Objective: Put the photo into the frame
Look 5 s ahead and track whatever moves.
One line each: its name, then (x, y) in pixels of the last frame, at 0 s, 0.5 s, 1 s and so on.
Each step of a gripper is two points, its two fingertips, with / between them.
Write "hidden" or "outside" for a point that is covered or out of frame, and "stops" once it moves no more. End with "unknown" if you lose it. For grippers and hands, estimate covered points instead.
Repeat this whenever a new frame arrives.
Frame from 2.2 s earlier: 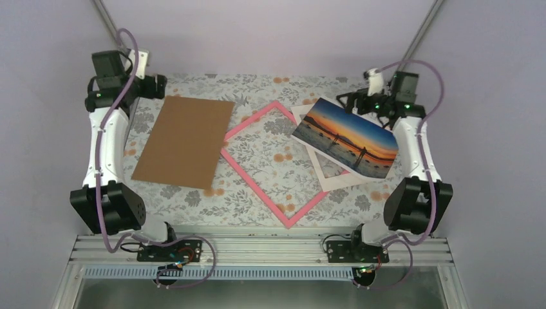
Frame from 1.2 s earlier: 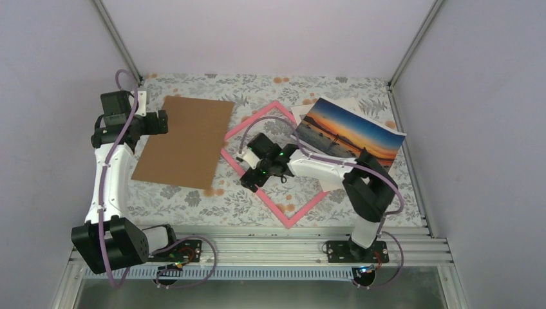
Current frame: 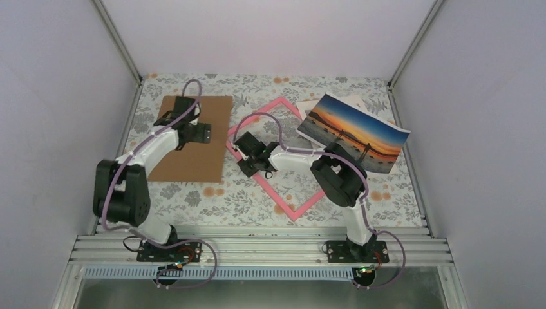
pink wooden picture frame: (288, 158) (291, 154) (291, 152) (287, 144) (278, 120) (265, 89) (255, 63) (250, 58) (244, 59) (240, 65) (236, 86)
brown backing board: (191, 138) (192, 135) (188, 135) (180, 134) (176, 133) stops
sunset photo: (352, 134) (356, 132) (357, 131) (356, 129) (356, 127) stops
white mat border: (341, 138) (344, 136) (346, 135) (345, 132) (345, 129) stops
clear plastic sheet: (342, 137) (345, 135) (346, 134) (346, 132) (345, 129) stops
robot's left gripper: (180, 130)/(206, 133) (205, 136)/(229, 143) (204, 140)/(227, 145) (186, 139)/(211, 142) (170, 97)/(198, 99) (157, 77)/(188, 80) (179, 81)/(198, 81) (210, 65)/(222, 67) (220, 57)/(228, 58) (219, 59)/(221, 59) (203, 76)/(205, 76)
robot's right gripper: (244, 166)/(253, 159) (249, 160)/(253, 157) (250, 159)/(254, 156) (247, 151)/(251, 149) (238, 108)/(242, 107) (237, 67)/(238, 68) (253, 39)/(252, 39) (253, 35)/(250, 35) (245, 38)/(242, 38) (253, 37)/(250, 38) (292, 66)/(294, 75)

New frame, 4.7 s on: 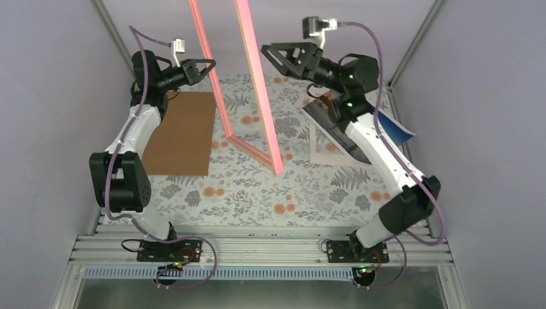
pink wooden picture frame: (238, 68) (236, 100) (237, 134) (242, 153) (242, 159) (242, 159) (242, 159) (242, 159) (242, 159) (240, 158) (232, 155)
robot's left gripper: (212, 62)/(214, 62) (199, 97)/(202, 96) (187, 133)/(192, 132) (197, 150)/(202, 150) (196, 149)/(203, 148) (211, 108)/(234, 111) (280, 118)/(299, 126) (289, 136)/(308, 141) (294, 131)/(314, 132) (291, 130)/(311, 131) (279, 123)/(299, 122)
robot's right gripper: (272, 45)/(264, 48) (302, 78)/(313, 86) (308, 111)/(330, 107) (317, 135)/(340, 130) (317, 142)/(338, 136) (327, 135)/(346, 134) (356, 133)/(373, 141) (351, 145)/(366, 153) (349, 148)/(365, 155) (340, 116)/(357, 120) (329, 117)/(345, 120)

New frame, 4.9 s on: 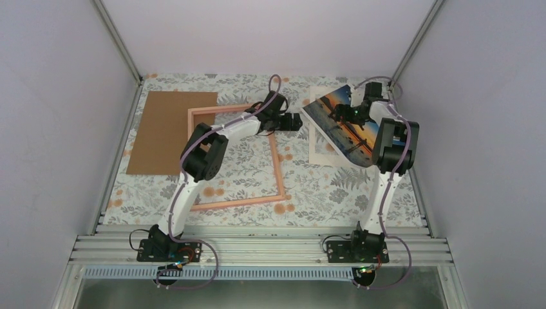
pink wooden picture frame: (233, 155) (230, 155) (229, 155) (229, 155) (229, 155) (229, 155) (229, 155) (229, 155) (229, 155) (220, 160) (213, 163)
sunset photo: (357, 127) (357, 127) (357, 127) (356, 127) (356, 127) (356, 127) (352, 129) (348, 131) (347, 134) (345, 138) (345, 139)
white mat border: (345, 125) (345, 125) (345, 125) (345, 125) (345, 125) (345, 125) (344, 126) (343, 127) (340, 131) (338, 137) (337, 138)
clear plastic sheet: (345, 126) (345, 126) (345, 126) (345, 126) (345, 126) (345, 126) (344, 127) (343, 128) (340, 132) (338, 137) (337, 138)
robot's left gripper: (281, 125)/(302, 124) (280, 125)/(299, 122) (293, 124)/(310, 120) (299, 125)/(315, 121) (278, 109)/(297, 109) (291, 117)/(307, 121) (294, 136)/(307, 141) (267, 107)/(283, 110) (282, 120)/(298, 125) (270, 135)/(287, 141) (267, 151)/(284, 153)
robot's right gripper: (331, 116)/(348, 119) (322, 125)/(337, 126) (320, 125)/(335, 127) (319, 124)/(333, 127) (314, 129)/(327, 130) (313, 131)/(326, 131) (310, 139)/(320, 139) (303, 146)/(315, 142) (304, 155)/(314, 149) (312, 168)/(321, 162) (330, 178)/(333, 177)

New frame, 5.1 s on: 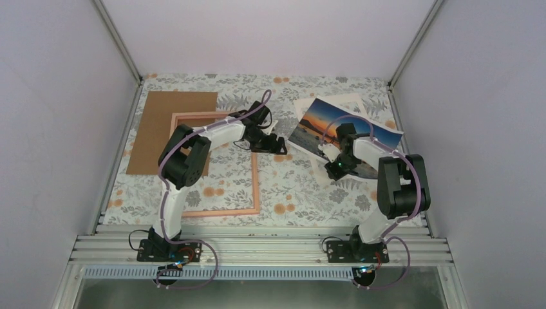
sunset photo: (345, 139) (349, 139) (354, 142) (359, 147) (359, 148) (359, 149) (357, 148) (347, 140) (343, 133) (343, 133) (340, 141)
white mat border: (337, 138) (337, 138) (337, 138) (337, 138) (337, 138) (337, 138) (336, 137) (331, 132) stops
clear plastic sheet: (337, 138) (337, 138) (337, 138) (337, 138) (337, 138) (336, 138) (331, 135) (321, 126) (309, 108) (296, 87) (302, 92)
robot's left gripper: (270, 152)/(287, 154) (284, 153)/(300, 152) (291, 148)/(308, 147) (296, 148)/(307, 148) (298, 151)/(308, 146) (298, 152)/(304, 148) (298, 141)/(298, 141) (287, 124)/(287, 124) (273, 104)/(273, 104) (253, 86)/(253, 87) (252, 78)/(252, 79)
robot's right gripper: (330, 178)/(332, 177) (324, 173)/(326, 173) (319, 170)/(321, 169) (318, 169)/(319, 169) (318, 169)/(319, 169) (318, 169)/(319, 169) (316, 172)/(322, 168) (323, 153)/(336, 149) (331, 136)/(347, 132) (332, 117)/(349, 105) (332, 105)/(347, 86)

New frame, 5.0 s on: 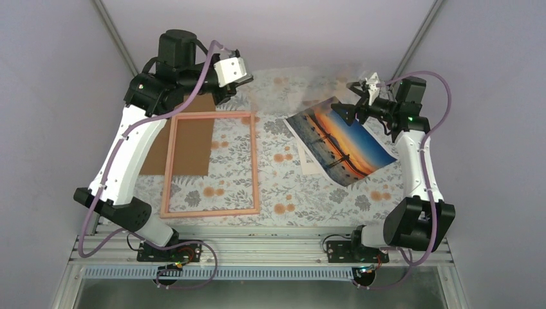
clear plastic sheet: (303, 92) (295, 100) (285, 117) (283, 134) (281, 150) (277, 159) (270, 159) (241, 159) (220, 160) (214, 162) (213, 163)
robot's left gripper: (252, 78)/(252, 79) (249, 80)/(249, 80) (241, 92)/(241, 92) (240, 117)/(243, 118) (243, 136)/(247, 135) (252, 148)/(255, 145) (240, 127)/(240, 127) (200, 130)/(200, 130) (186, 134)/(186, 134) (195, 143)/(195, 143) (212, 140)/(212, 140)
robot's right gripper: (332, 105)/(348, 86) (322, 109)/(322, 108) (310, 120)/(310, 120) (305, 129)/(305, 129) (307, 134)/(307, 134) (310, 135)/(310, 136) (300, 134)/(302, 136) (280, 131)/(286, 134) (256, 133)/(264, 132) (257, 136)/(266, 136) (270, 136)/(270, 136)

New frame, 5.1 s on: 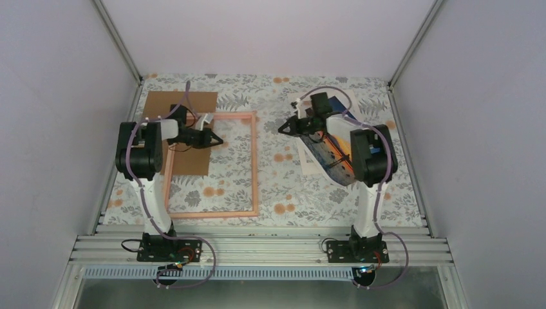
pink wooden picture frame: (212, 163) (218, 160) (231, 156) (241, 153) stops
clear plastic sheet: (213, 163) (218, 160) (231, 156) (241, 153) stops
robot's left gripper: (223, 142)/(223, 142) (247, 130)/(247, 130) (271, 123)/(272, 123) (265, 129)/(268, 128) (267, 144)/(269, 142) (262, 132)/(262, 132) (242, 130)/(242, 130) (235, 135)/(235, 135) (233, 136)/(234, 136) (230, 137)/(230, 137) (229, 137)/(229, 137)
robot's right gripper: (279, 130)/(279, 130) (300, 129)/(300, 130) (322, 129)/(323, 129) (321, 143)/(321, 143) (322, 144)/(322, 144) (318, 143)/(328, 148) (320, 143)/(336, 144) (323, 149)/(341, 148) stops

